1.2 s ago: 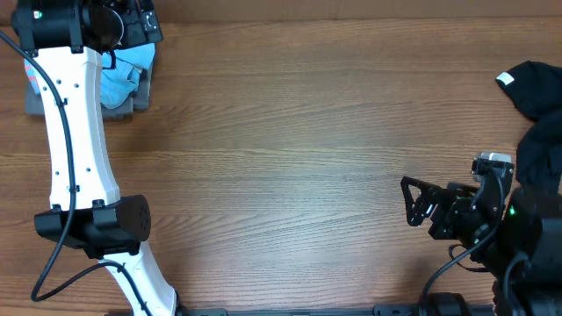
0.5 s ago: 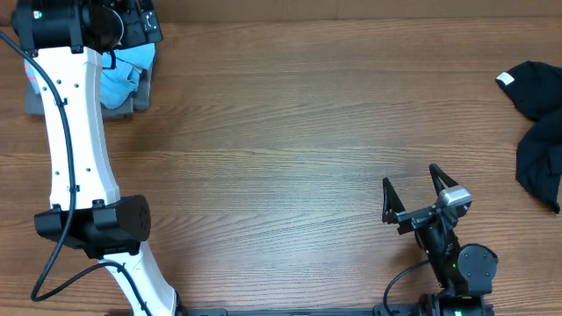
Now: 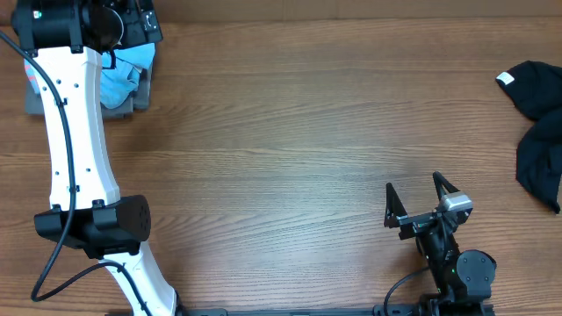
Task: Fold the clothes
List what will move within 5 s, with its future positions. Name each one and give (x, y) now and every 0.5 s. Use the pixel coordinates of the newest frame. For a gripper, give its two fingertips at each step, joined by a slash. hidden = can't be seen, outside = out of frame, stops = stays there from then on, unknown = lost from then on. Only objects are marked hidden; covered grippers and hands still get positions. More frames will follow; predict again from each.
robot's left gripper: (102, 42)/(152, 28) (102, 42)/(152, 28) (102, 42)/(152, 28) (107, 46)/(158, 33) (103, 158)/(163, 148) (123, 181)/(176, 173) (155, 177)/(201, 176) (147, 189)/(192, 185) stops

